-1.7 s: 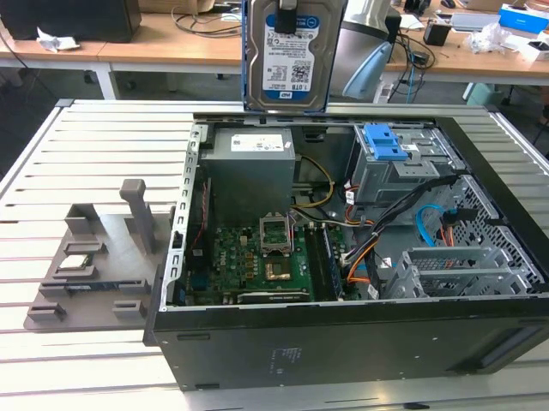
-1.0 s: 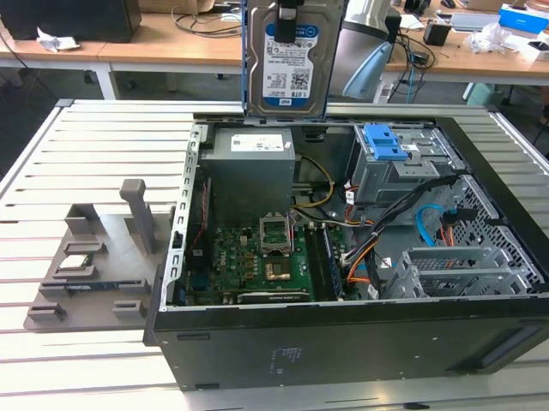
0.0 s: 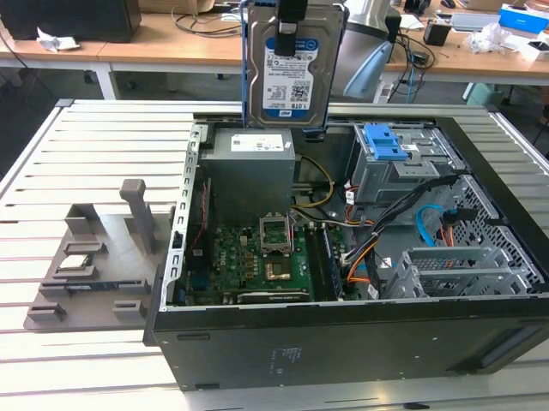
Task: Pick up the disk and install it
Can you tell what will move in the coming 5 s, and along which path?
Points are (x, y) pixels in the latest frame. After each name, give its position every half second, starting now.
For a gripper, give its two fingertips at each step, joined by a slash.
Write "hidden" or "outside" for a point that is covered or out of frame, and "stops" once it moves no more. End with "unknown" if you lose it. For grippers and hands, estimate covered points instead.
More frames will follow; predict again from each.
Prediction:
hard disk in blue caddy: (291, 66) (292, 72) (293, 79) (295, 86) (296, 94) (298, 102) (299, 110) (300, 117) (301, 122) (303, 127) (304, 133)
black two-finger gripper: (285, 55)/(285, 46) (286, 62)/(286, 53) (287, 70)/(287, 60) (289, 77)/(288, 68) (290, 85)/(289, 76) (291, 93)/(290, 83) (292, 101)/(292, 91) (294, 109)/(293, 99) (295, 114)/(294, 104) (296, 120)/(295, 109) (297, 126)/(296, 115)

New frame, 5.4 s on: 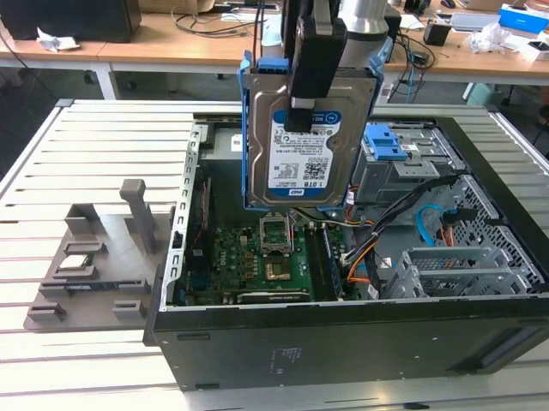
hard disk in blue caddy: (305, 137) (306, 143) (307, 150) (310, 162) (313, 175) (314, 177) (326, 178) (344, 178) (363, 178) (386, 178) (405, 178)
black two-finger gripper: (298, 131)/(297, 120) (299, 138)/(298, 127) (300, 145)/(299, 133) (302, 158)/(301, 147) (306, 173)/(304, 161) (307, 176)/(305, 164) (318, 177)/(316, 164) (337, 177)/(334, 164) (358, 176)/(354, 164) (381, 176)/(377, 164) (402, 176)/(397, 164)

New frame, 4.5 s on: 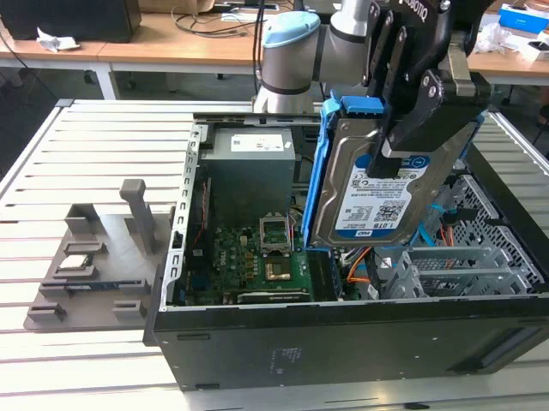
hard disk in blue caddy: (386, 178) (405, 178) (424, 179) (440, 180) (457, 182) (473, 183) (490, 187) (506, 193) stops
black two-finger gripper: (381, 176)/(377, 164) (402, 176)/(397, 164) (423, 177)/(418, 165) (442, 179)/(436, 167) (461, 181)/(455, 169) (480, 183)/(473, 171) (499, 187)/(492, 175) (519, 194)/(511, 182) stops

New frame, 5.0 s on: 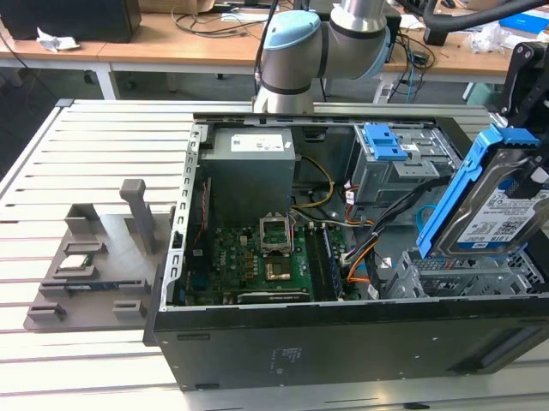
hard disk in blue caddy: (507, 197) (502, 202) (497, 207) (493, 212) (485, 222) (477, 231) (471, 238) (463, 249) (455, 260) (447, 271) (444, 276)
black two-finger gripper: (520, 197)/(512, 185) (515, 202)/(508, 190) (511, 208)/(504, 196) (507, 212)/(500, 200) (498, 223)/(492, 211) (490, 232)/(485, 221) (484, 241)/(479, 229) (482, 240)/(477, 229) (481, 239)/(476, 229) stops

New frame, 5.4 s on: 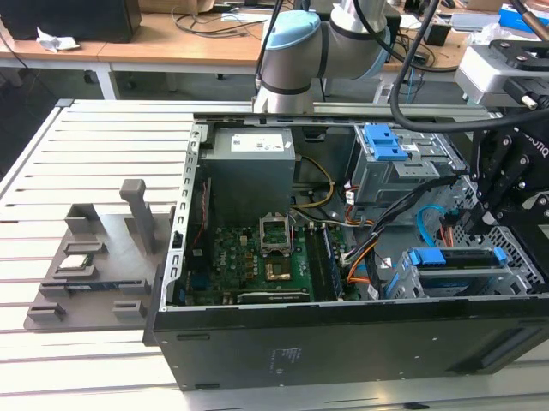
black two-finger gripper: (476, 234)/(472, 227) (477, 234)/(473, 227) (483, 232)/(478, 225) (491, 229)/(486, 223) (491, 225)/(481, 217) (490, 221)/(474, 213) (490, 221)/(468, 210) (488, 220)/(466, 210) (478, 218)/(469, 212) (474, 223)/(469, 218) (473, 227)/(468, 222)

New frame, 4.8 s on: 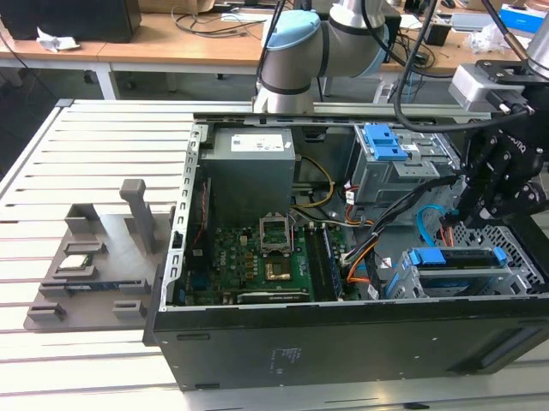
black SATA power connector: (466, 218) (466, 218) (465, 219) (465, 221) (470, 231) (474, 240) (477, 246) stops
black two-finger gripper: (473, 227)/(468, 222) (473, 227)/(468, 222) (471, 227)/(466, 222) (469, 227)/(464, 222) (475, 237)/(470, 232) (480, 246)/(475, 241) (482, 252)/(477, 246) stops

